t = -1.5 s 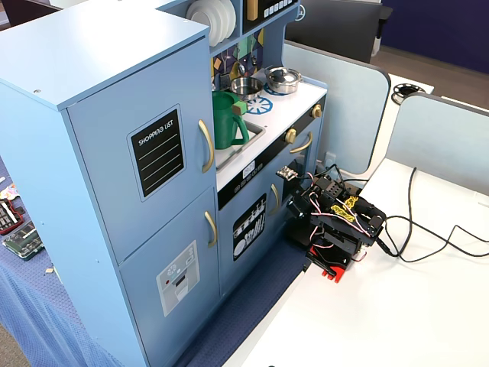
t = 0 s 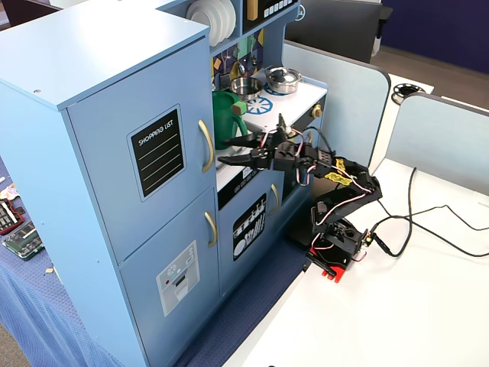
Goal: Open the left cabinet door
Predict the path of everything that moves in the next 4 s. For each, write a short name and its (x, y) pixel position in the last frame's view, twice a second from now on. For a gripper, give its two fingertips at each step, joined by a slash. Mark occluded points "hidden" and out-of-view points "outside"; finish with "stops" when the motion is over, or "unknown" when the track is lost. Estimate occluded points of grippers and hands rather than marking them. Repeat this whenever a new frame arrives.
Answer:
blue cabinet door with shopping list: (152, 148) (158, 151) (164, 154) (165, 154) (165, 154) (173, 162) (180, 176) stops
black gripper: (224, 142)/(218, 159) (222, 147)/(221, 166) (221, 153)/(223, 172) (242, 146)/(244, 164) (239, 132)/(235, 144) (225, 156)/(227, 173) (246, 174)/(248, 190) (264, 185)/(260, 195) (290, 218)/(287, 222)

